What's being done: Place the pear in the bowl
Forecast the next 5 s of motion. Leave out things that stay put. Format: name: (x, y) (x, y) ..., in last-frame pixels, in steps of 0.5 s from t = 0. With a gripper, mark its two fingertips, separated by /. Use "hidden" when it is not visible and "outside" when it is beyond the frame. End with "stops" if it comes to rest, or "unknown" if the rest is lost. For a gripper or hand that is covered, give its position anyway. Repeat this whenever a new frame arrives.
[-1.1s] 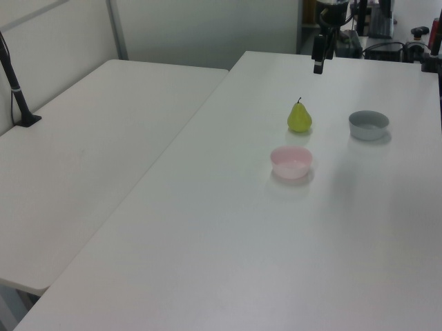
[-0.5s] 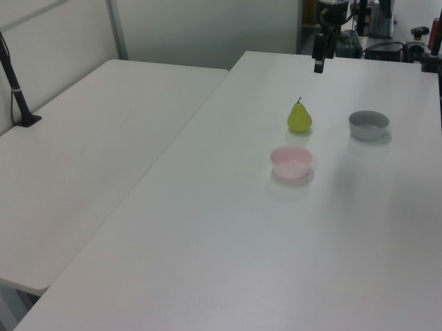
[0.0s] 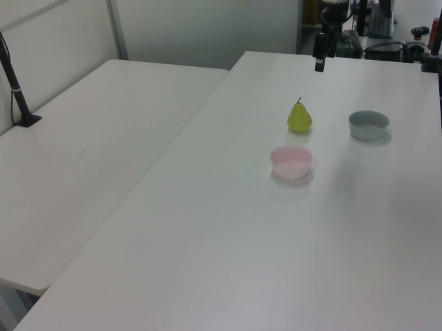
green pear: (300, 118) (300, 118) (300, 118) (300, 118) (299, 118) (302, 98) (300, 101) (294, 126) (291, 142) (290, 153) (291, 156)
gripper: (330, 58)/(319, 71) (321, 62)/(311, 76) (313, 85)/(306, 100) (306, 106)/(300, 122) (303, 116)/(298, 128) (303, 101)/(298, 114) (305, 88)/(300, 100) (298, 125)/(293, 139) (295, 139)/(290, 154) (294, 147)/(289, 162) (293, 143)/(288, 161)

